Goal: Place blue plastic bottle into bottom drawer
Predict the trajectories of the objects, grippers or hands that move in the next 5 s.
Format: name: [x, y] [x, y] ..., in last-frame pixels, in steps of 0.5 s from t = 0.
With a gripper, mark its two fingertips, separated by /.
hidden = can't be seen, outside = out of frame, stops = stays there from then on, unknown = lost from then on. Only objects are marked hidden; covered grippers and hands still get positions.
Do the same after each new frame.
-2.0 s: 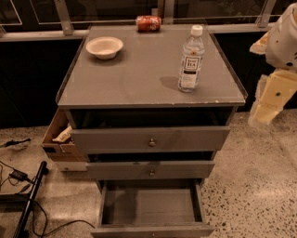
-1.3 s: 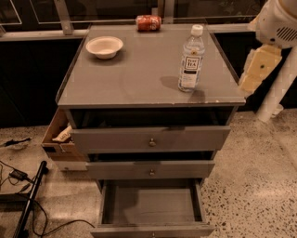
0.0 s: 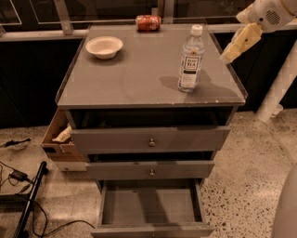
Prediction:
robot gripper with yellow fingers: [223, 60]/[234, 28] [222, 64]/[230, 34] [220, 67]/[226, 41] [213, 68]/[218, 41] [206, 68]/[211, 42] [199, 69]/[204, 42] [194, 69]/[199, 43] [189, 70]/[193, 44] [184, 71]/[189, 46] [181, 67]/[185, 49] [181, 63]/[184, 52]

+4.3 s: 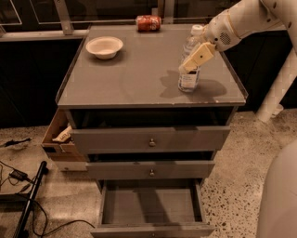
clear plastic bottle with white cap: [192, 61] [191, 62] [191, 62] [194, 63] [204, 65] [216, 75] [218, 78] [212, 98] [205, 123] [197, 139] [189, 156]
robot gripper with yellow fingers: [181, 71]/[186, 47] [181, 64]/[184, 52] [181, 63]/[184, 52] [184, 64]/[187, 53] [193, 66]/[196, 54] [204, 76]/[207, 63] [205, 78]/[208, 64] [200, 98]/[205, 83] [192, 123]/[200, 105] [185, 141]/[192, 122] [178, 159]/[184, 139]

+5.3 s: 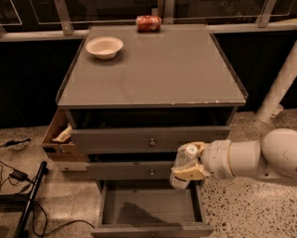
clear plastic bottle with white cap: [184, 167] [173, 184] [162, 200] [162, 201] [161, 201] [155, 203] [151, 203] [150, 203] [149, 204] [147, 204] [143, 205]
robot gripper with yellow fingers: [173, 172]/[179, 151] [163, 189]/[169, 169] [154, 206]/[158, 187] [154, 208]/[158, 188] [154, 209]/[157, 190] [147, 211]/[150, 193] [143, 212]/[146, 194] [142, 212]/[145, 195] [142, 212]/[144, 196] [140, 212]/[142, 197] [136, 213]/[138, 198]

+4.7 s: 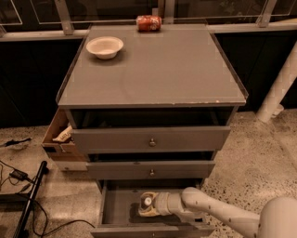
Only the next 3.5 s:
clear plastic bottle with white cap: [146, 204] [143, 205] [142, 205] [141, 204] [141, 204] stops
robot gripper with yellow fingers: [139, 212]/[141, 197] [136, 213]/[138, 198] [135, 213]/[137, 198] [134, 213]/[136, 198] [134, 213]/[135, 198] [132, 214]/[134, 198] [132, 215]/[134, 199] [132, 216]/[134, 198]

